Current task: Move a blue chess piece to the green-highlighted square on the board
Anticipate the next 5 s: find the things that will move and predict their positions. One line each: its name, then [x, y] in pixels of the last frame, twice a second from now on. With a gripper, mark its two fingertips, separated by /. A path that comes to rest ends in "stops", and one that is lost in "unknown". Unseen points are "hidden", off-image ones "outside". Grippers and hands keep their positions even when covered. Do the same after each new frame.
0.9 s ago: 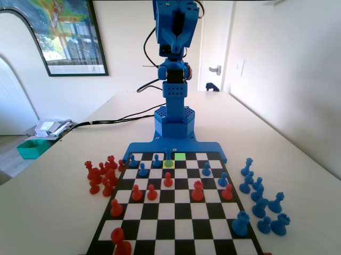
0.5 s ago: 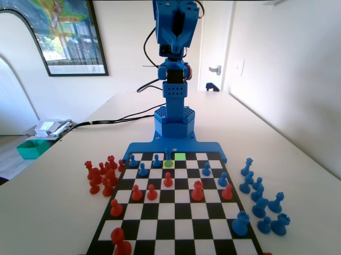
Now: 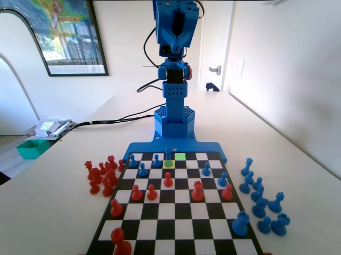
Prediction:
gripper: [172, 64]/[172, 64] [172, 65]/[176, 65] [175, 73]/[175, 73] [175, 86]/[175, 86] [157, 123]/[157, 123] [161, 140]/[166, 138] [165, 155]/[170, 152] [168, 162]/[173, 159] [168, 167]/[173, 163] [168, 168]/[173, 164] [168, 168]/[170, 166]

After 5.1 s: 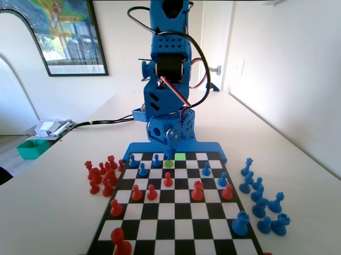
blue chess king: [169, 157] [173, 153] [177, 149] [181, 149] stops
gripper: [168, 167]/[170, 166] [170, 161]/[172, 160] [175, 158]/[177, 157] [180, 158]/[182, 157] [181, 159]/[183, 158] [181, 163]/[185, 160] [182, 159]/[186, 157] [190, 146]/[190, 146] [172, 86]/[172, 86] [171, 73]/[171, 73] [172, 65]/[172, 65]

